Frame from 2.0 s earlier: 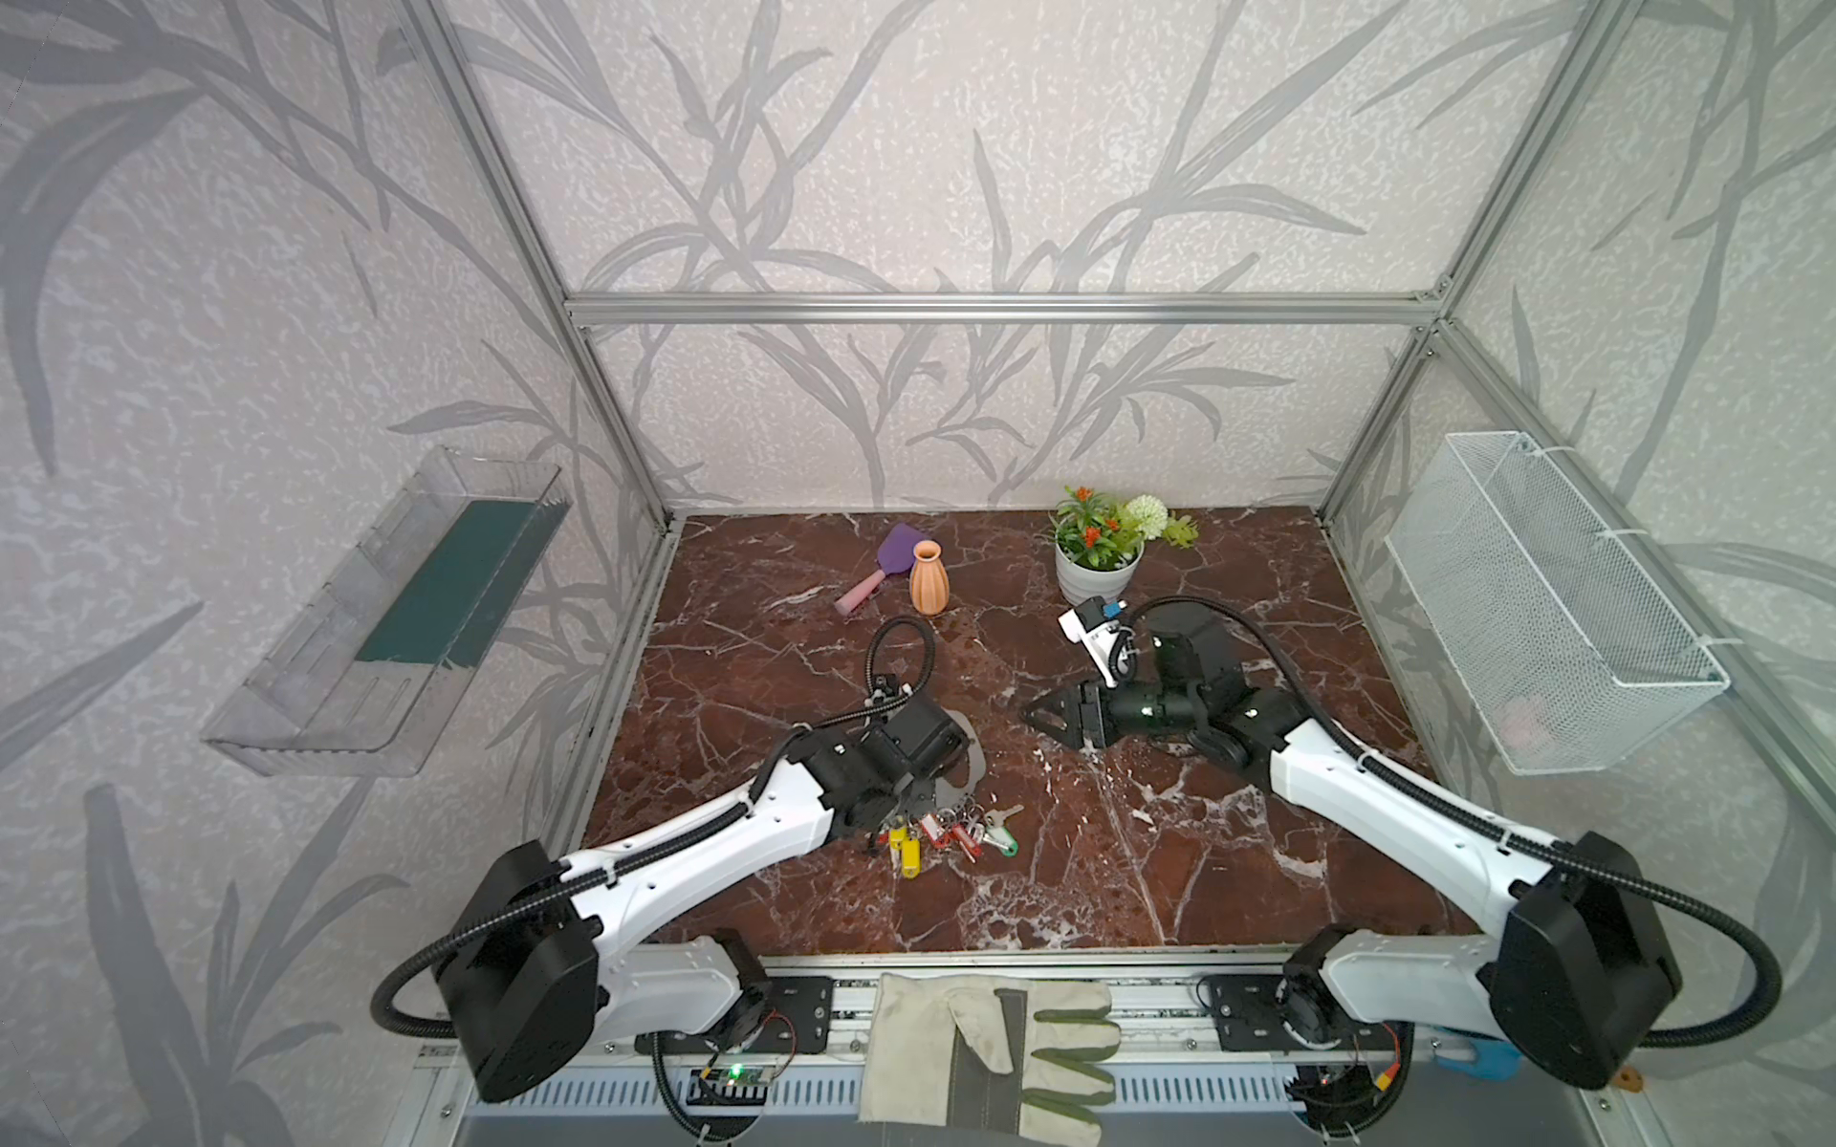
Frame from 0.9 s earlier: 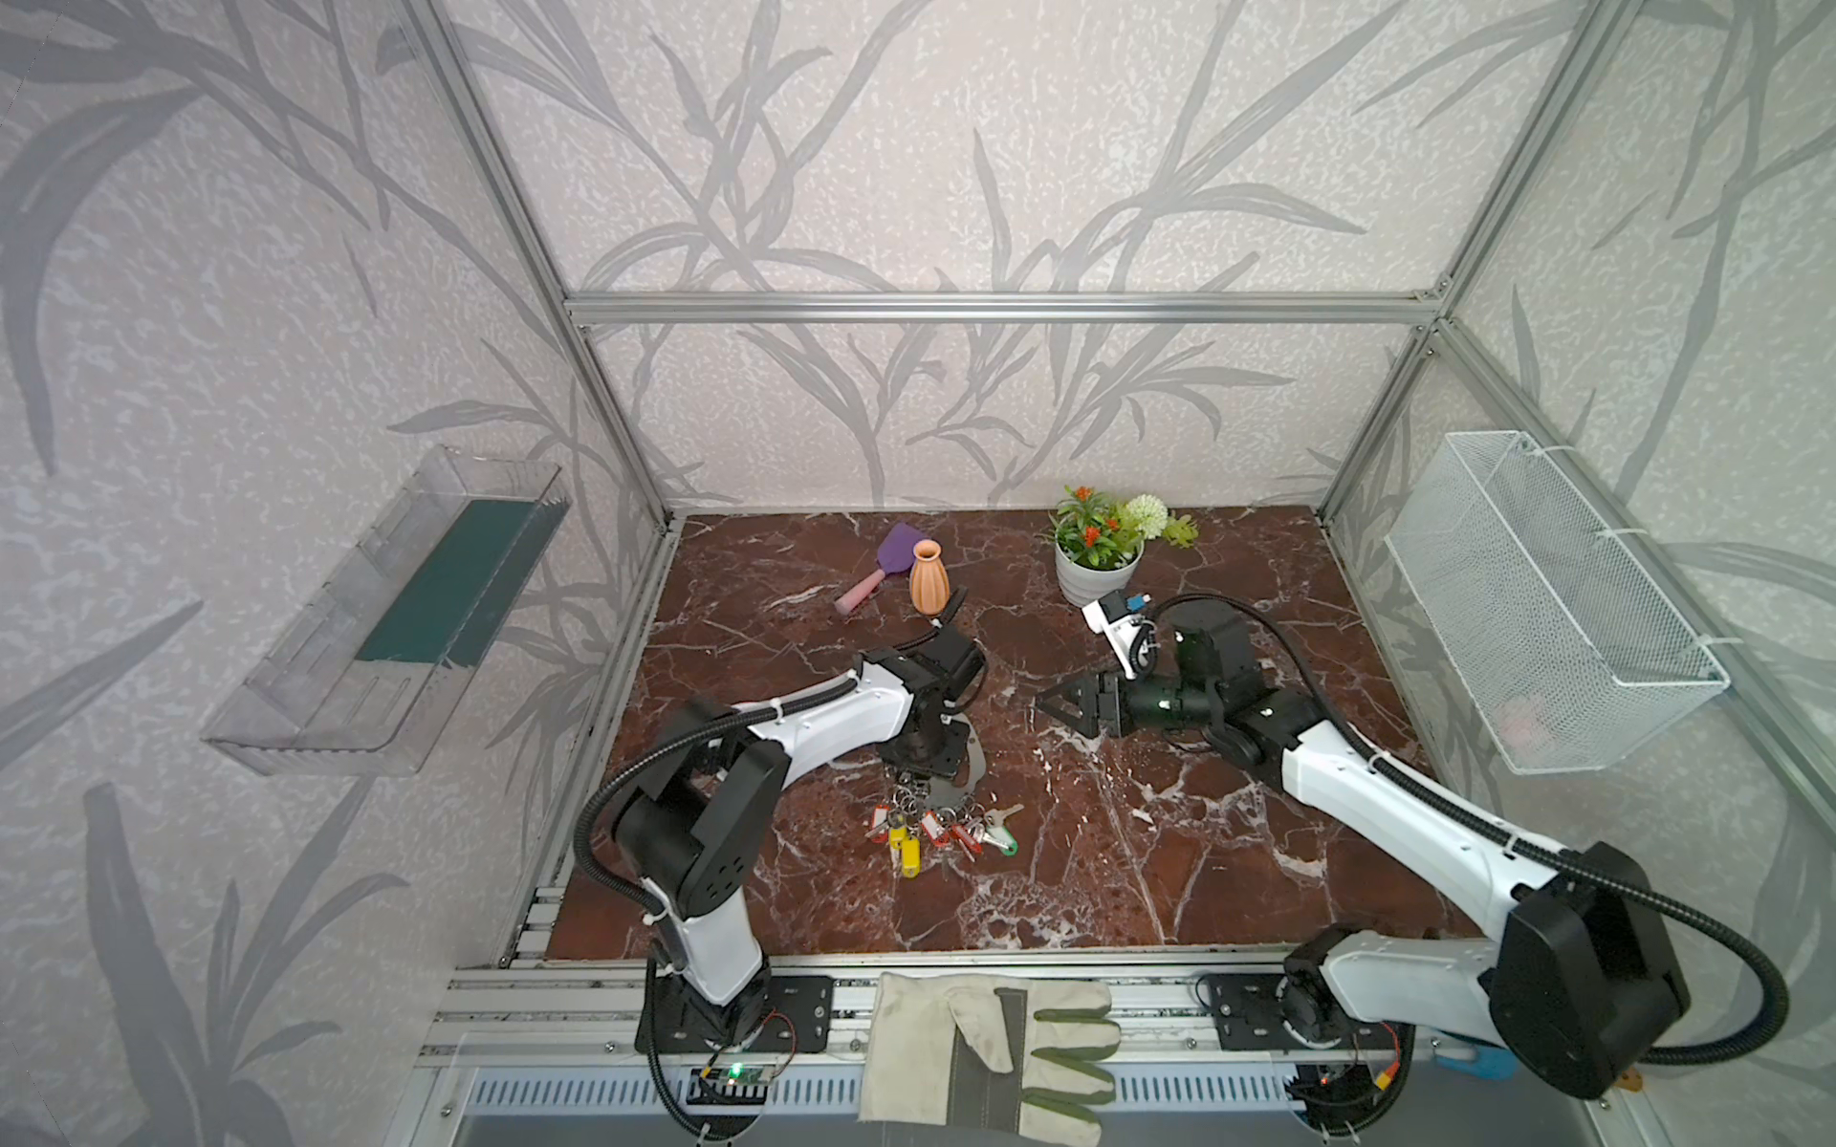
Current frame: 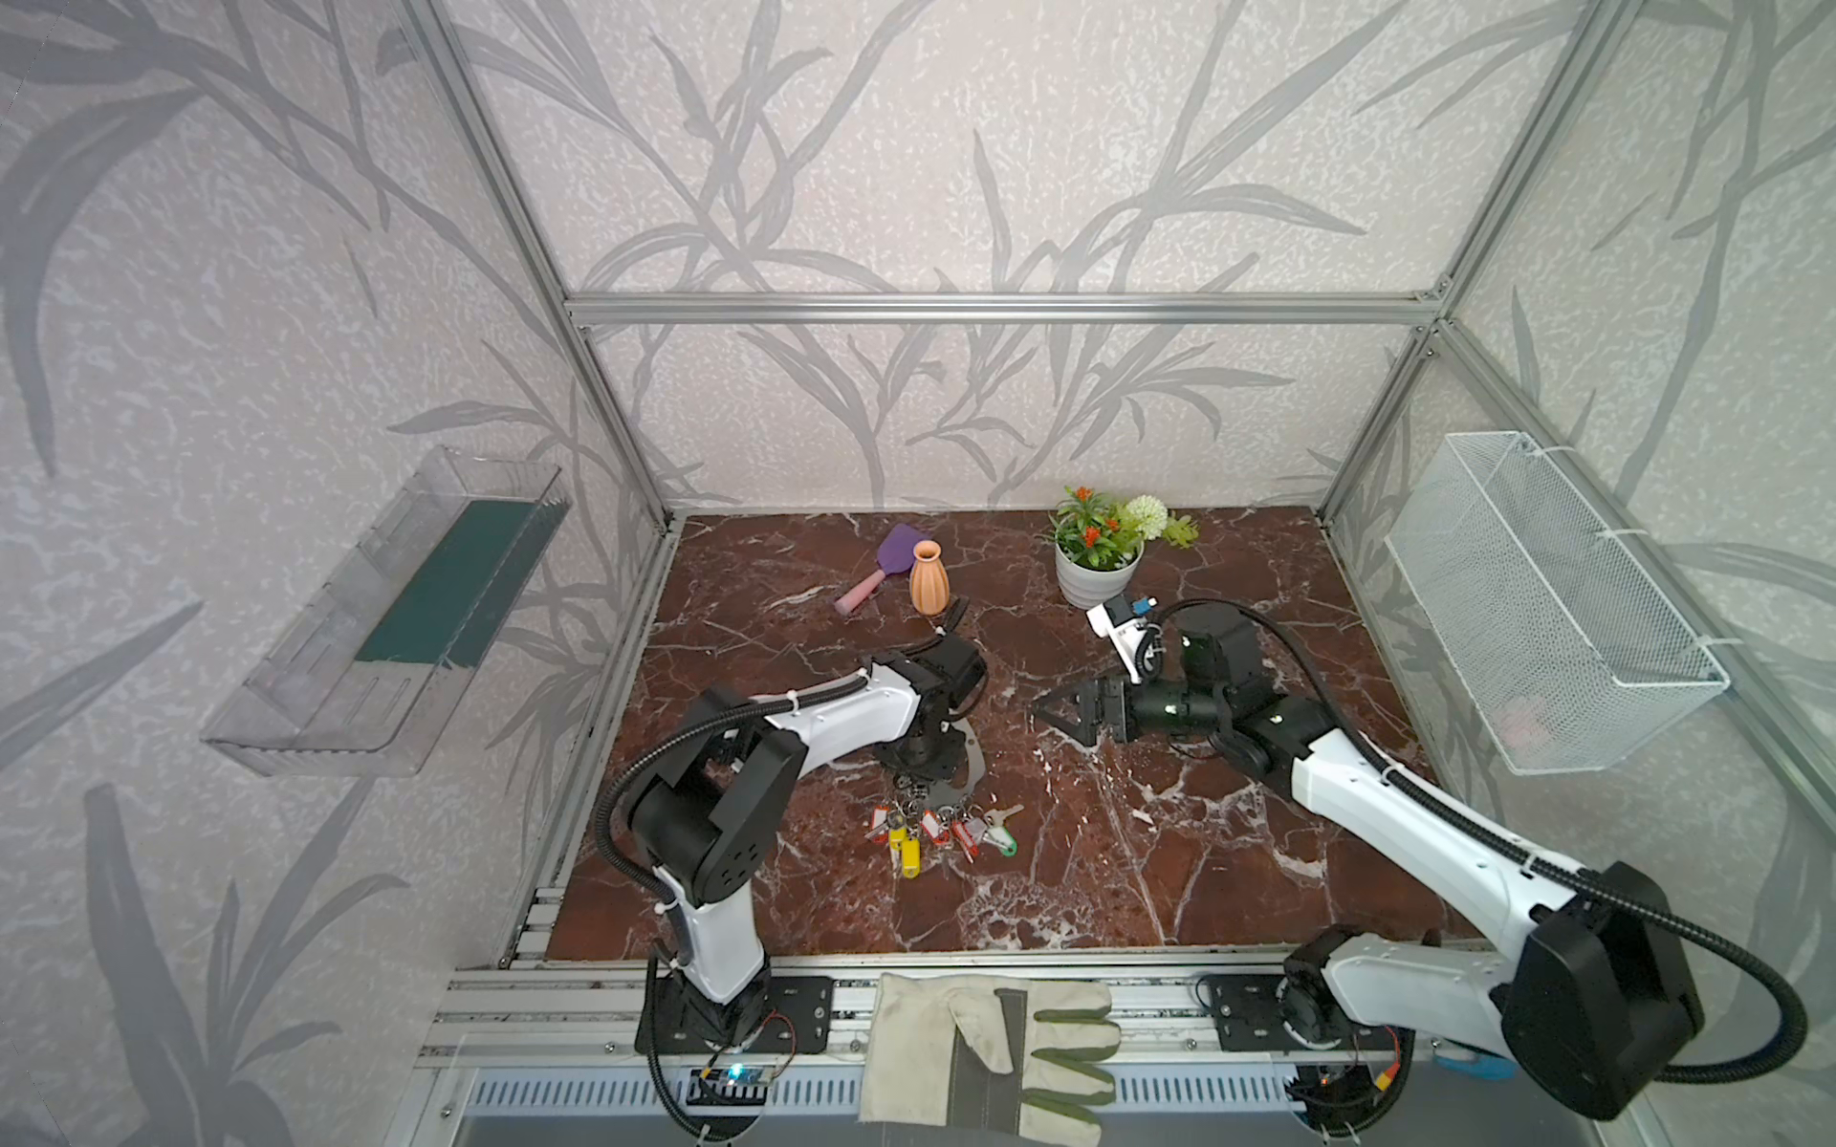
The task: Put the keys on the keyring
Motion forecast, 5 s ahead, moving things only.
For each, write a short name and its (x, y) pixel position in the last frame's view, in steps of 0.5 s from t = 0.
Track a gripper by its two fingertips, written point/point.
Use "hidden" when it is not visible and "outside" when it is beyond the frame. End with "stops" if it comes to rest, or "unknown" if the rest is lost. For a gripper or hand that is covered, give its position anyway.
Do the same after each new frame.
left gripper: (924, 777)/(953, 774) (921, 780)/(947, 777) (918, 774)/(938, 771) (918, 774)/(938, 771) (915, 774)/(935, 771) (913, 774)/(933, 771) (911, 774)/(931, 771) (910, 774)/(930, 771) (907, 774)/(927, 771) (913, 774)/(934, 771) (938, 743)/(949, 735)
right gripper: (1033, 708)/(1041, 694) (1033, 708)/(1041, 694) (1013, 731)/(1024, 714) (958, 812)/(967, 794) (927, 832)/(935, 817) (917, 817)/(926, 803) (914, 812)/(923, 798) (913, 809)/(921, 795) (915, 799)/(923, 787) (920, 799)/(928, 788) (957, 760)/(972, 742)

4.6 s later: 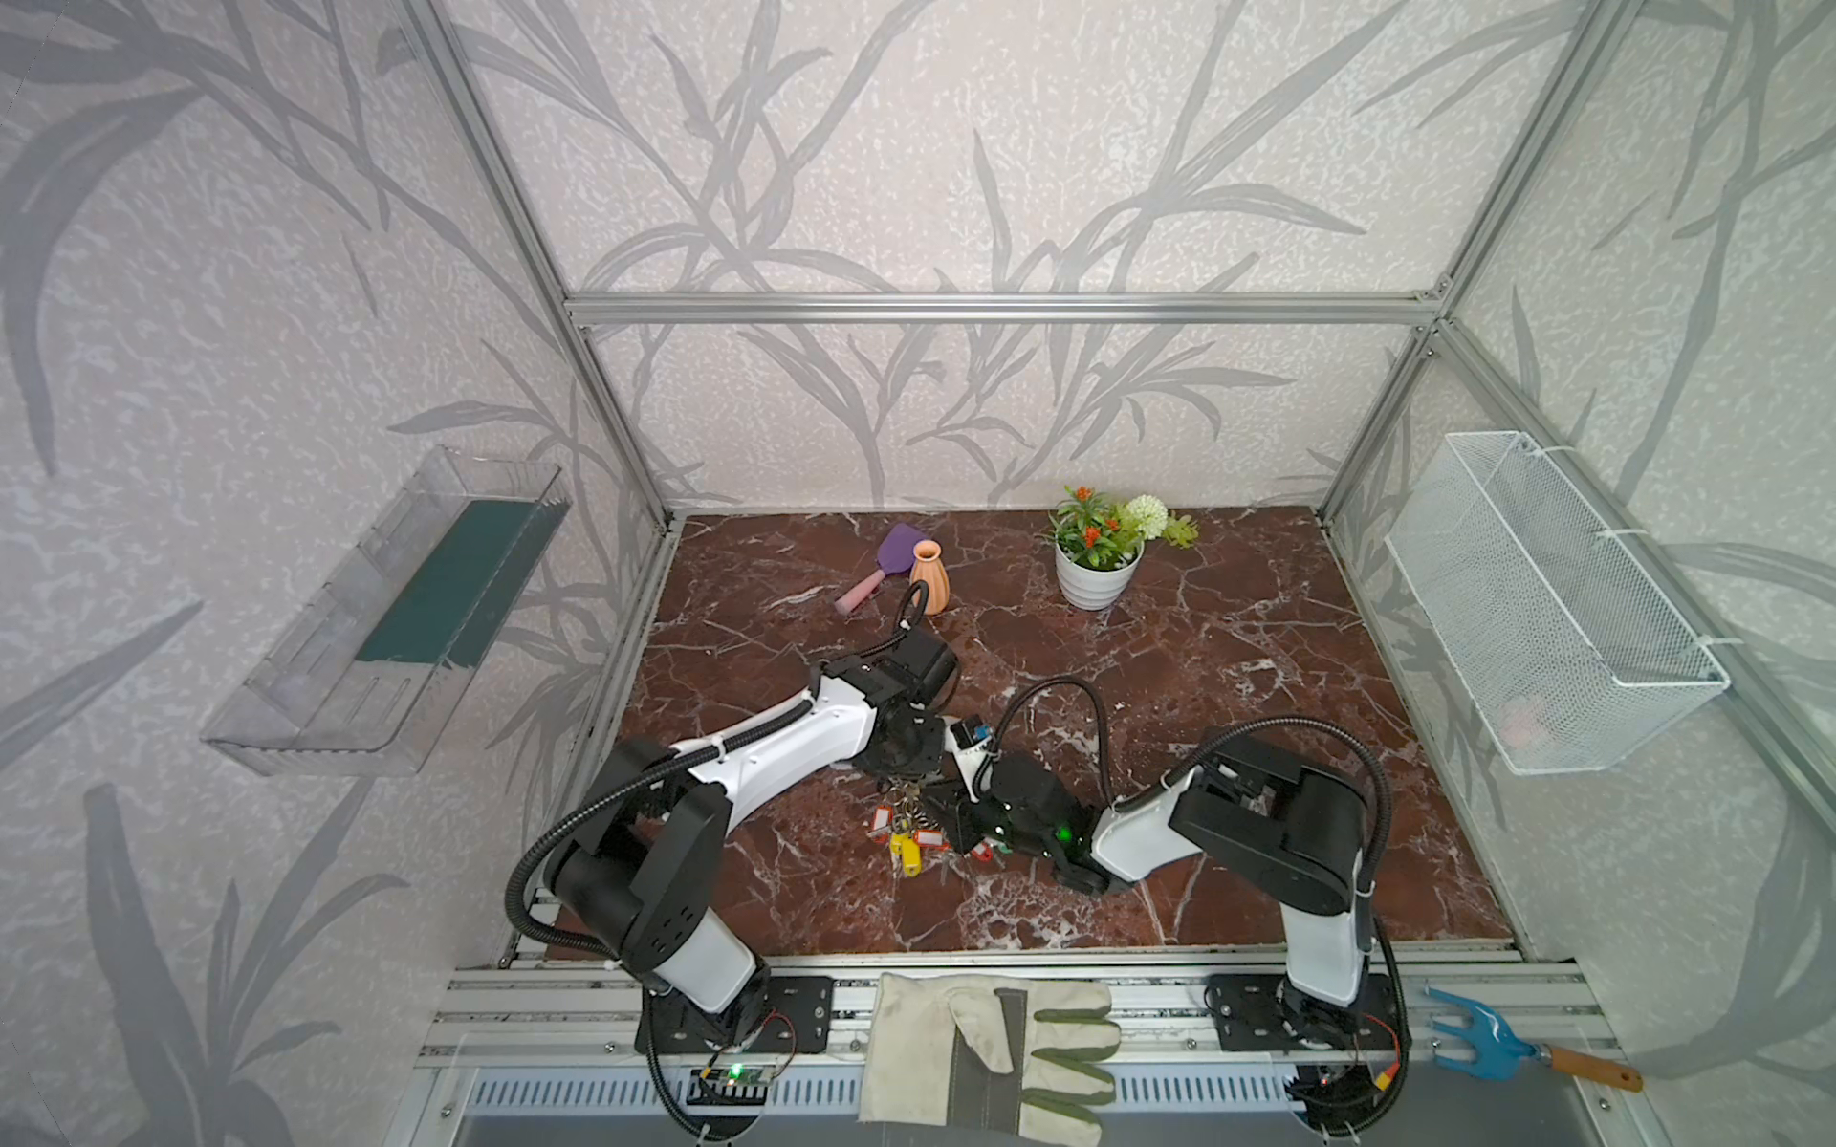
metal keyring plate with tagged keys: (944, 789) (963, 774) (972, 761) (971, 752) (977, 745) (985, 740) (993, 736) (995, 734) (1003, 725) (1001, 733) (997, 742)
left gripper: (915, 774)/(935, 771) (943, 736)/(952, 726) (954, 715)/(959, 703) (963, 703)/(966, 689) (974, 693)/(974, 678) (983, 688)/(982, 673) (992, 684)/(990, 667) (1001, 680)/(998, 665) (1004, 680)/(1001, 665) (999, 680)/(996, 665) (1011, 687)/(1011, 671)
right gripper: (921, 800)/(929, 789) (966, 751)/(983, 731) (980, 746)/(1003, 717) (957, 752)/(980, 724) (974, 734)/(1000, 708) (982, 750)/(1010, 719) (990, 766)/(1021, 730) (990, 780)/(1018, 740) (1004, 754)/(1018, 735) (1004, 756)/(1016, 745) (1003, 760)/(1014, 750)

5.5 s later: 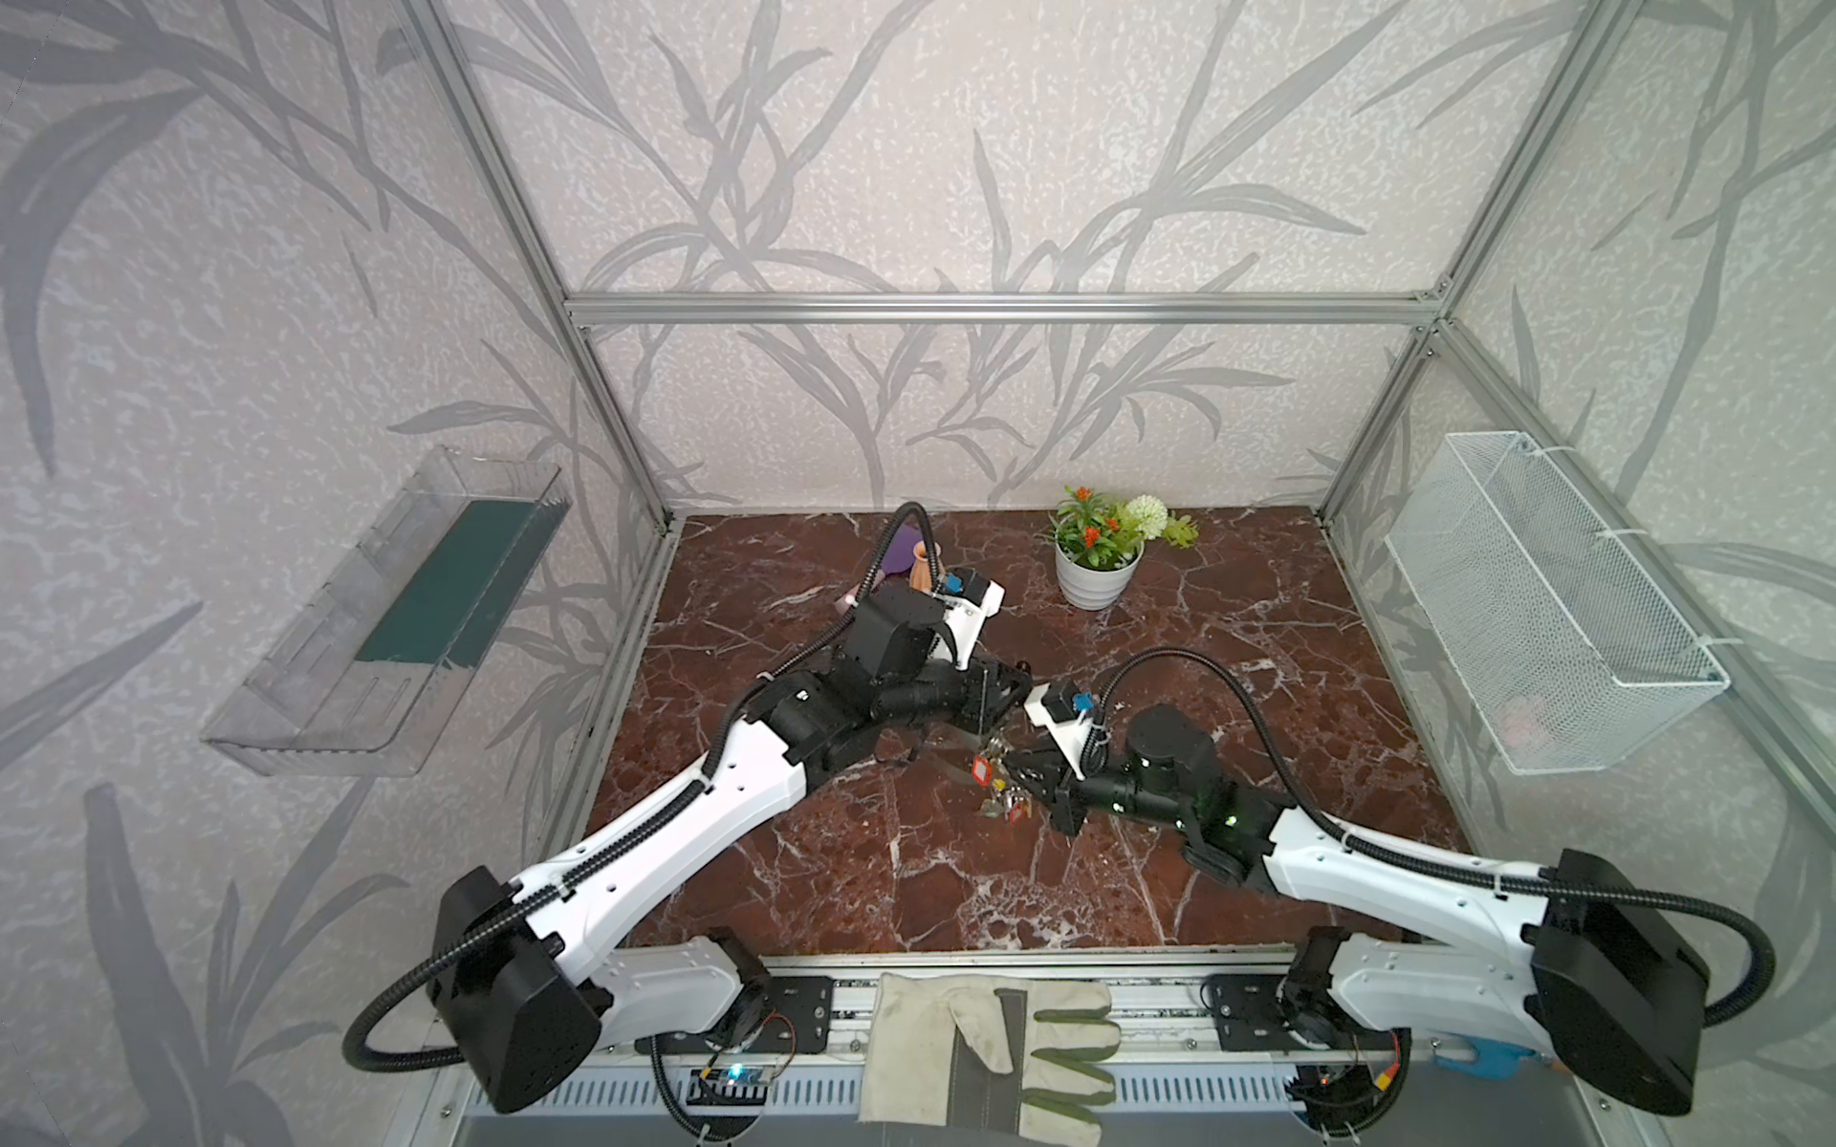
metal keyring plate with tagged keys: (993, 751) (985, 747) (987, 709) (997, 673) (1007, 661) (1005, 661) (981, 664) (932, 677) (919, 724) (925, 734) (972, 734)
left gripper: (1024, 694)/(1027, 677) (983, 711)/(1005, 670) (939, 740)/(964, 696) (927, 746)/(950, 704) (955, 716)/(974, 680) (953, 709)/(972, 677) (934, 698)/(947, 674) (899, 680)/(902, 665) (914, 699)/(922, 682) (925, 700)/(934, 683) (956, 705)/(967, 688)
right gripper: (1001, 763)/(1013, 754) (1001, 763)/(1013, 754) (1021, 738)/(1031, 728) (1041, 713)/(1049, 700) (1050, 704)/(1056, 690) (1048, 705)/(1054, 688) (1056, 697)/(1069, 675) (1075, 688)/(1099, 667) (1079, 691)/(1112, 673) (1081, 703)/(1128, 681) (1087, 708)/(1136, 685)

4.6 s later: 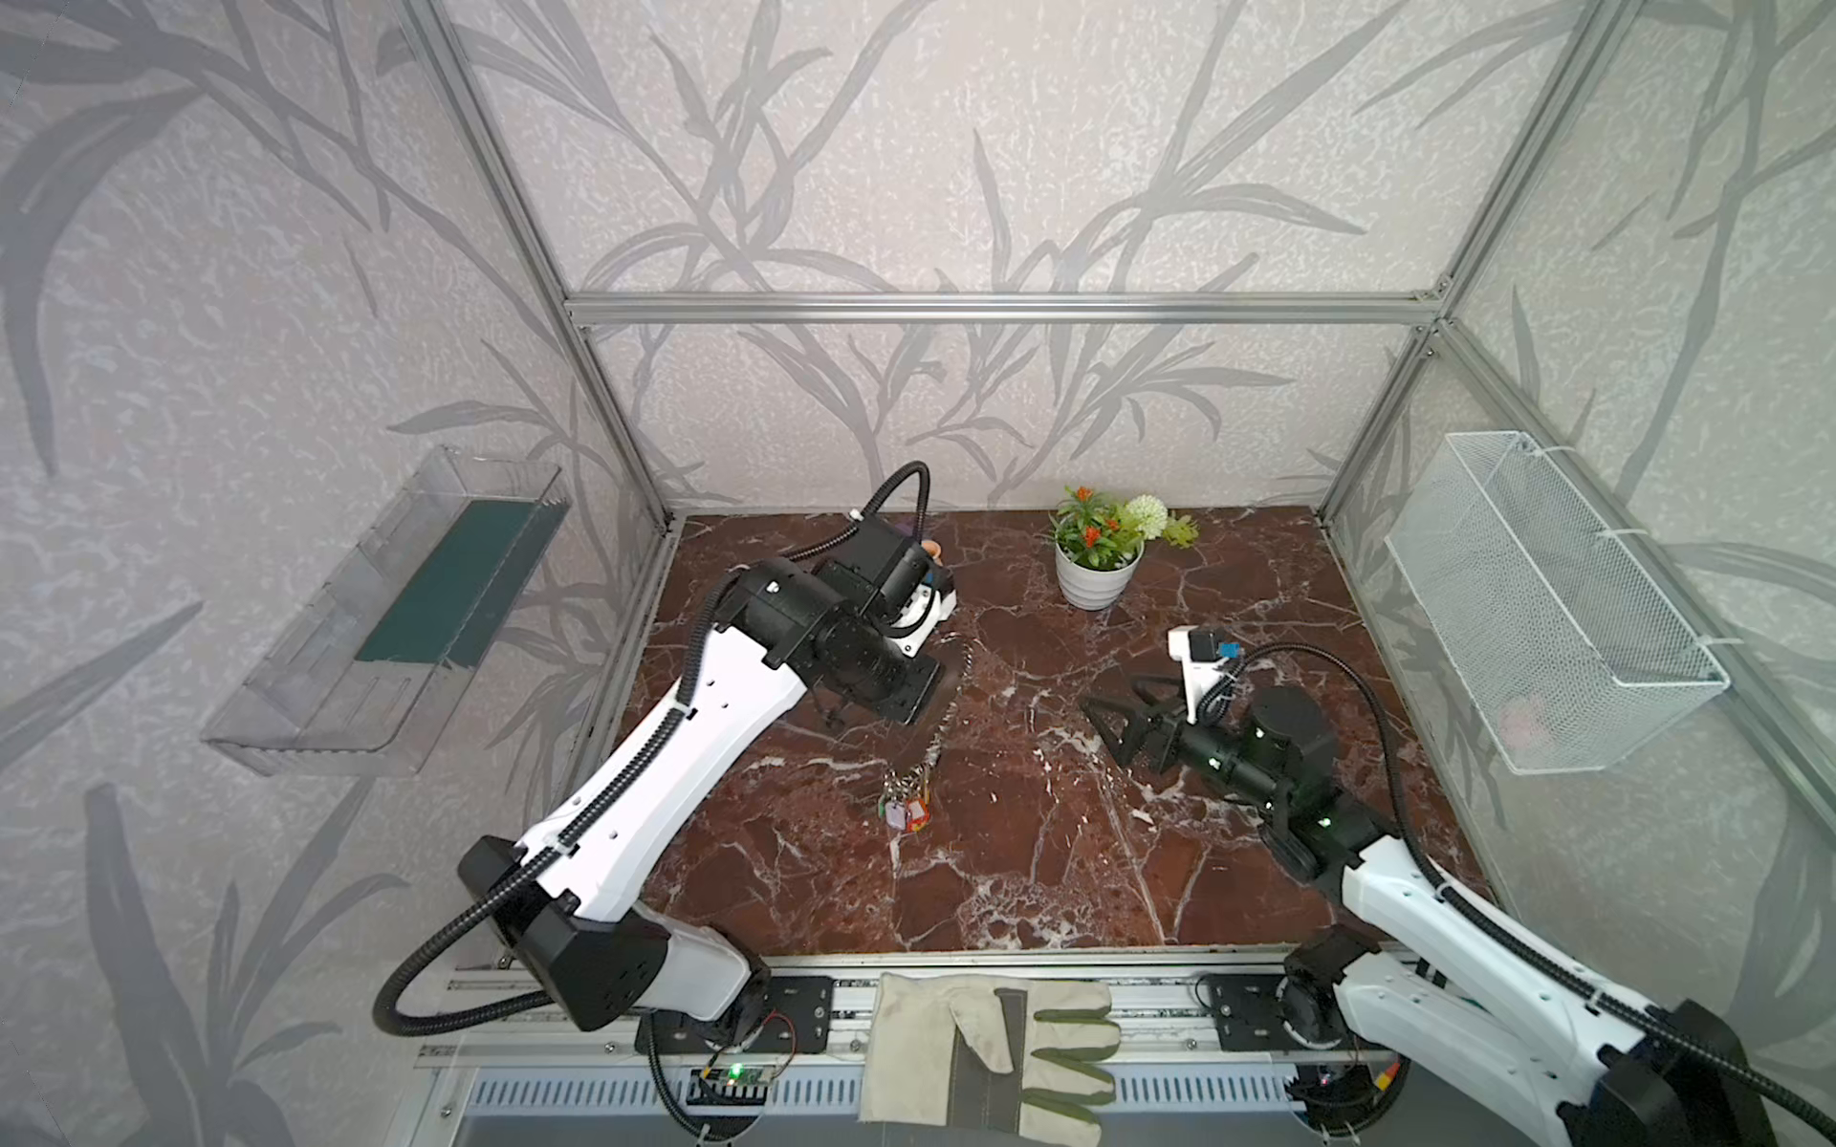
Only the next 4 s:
metal keyring plate with tagged keys: (927, 734) (980, 736) (1044, 760) (987, 766) (970, 773) stops
left gripper: (927, 700)/(935, 682) (962, 707)/(974, 690) (1021, 725)/(1033, 711) (943, 724)/(957, 715) (872, 716)/(886, 700) (809, 692)/(834, 684) (776, 679)/(808, 675) stops
right gripper: (1082, 705)/(1130, 682) (1088, 708)/(1137, 685) (1105, 700)/(1156, 685) (1099, 700)/(1153, 686) (1099, 702)/(1151, 688) (1142, 703)/(1163, 670) (1170, 700)/(1180, 665) (1176, 697)/(1196, 676) (1179, 694)/(1208, 682)

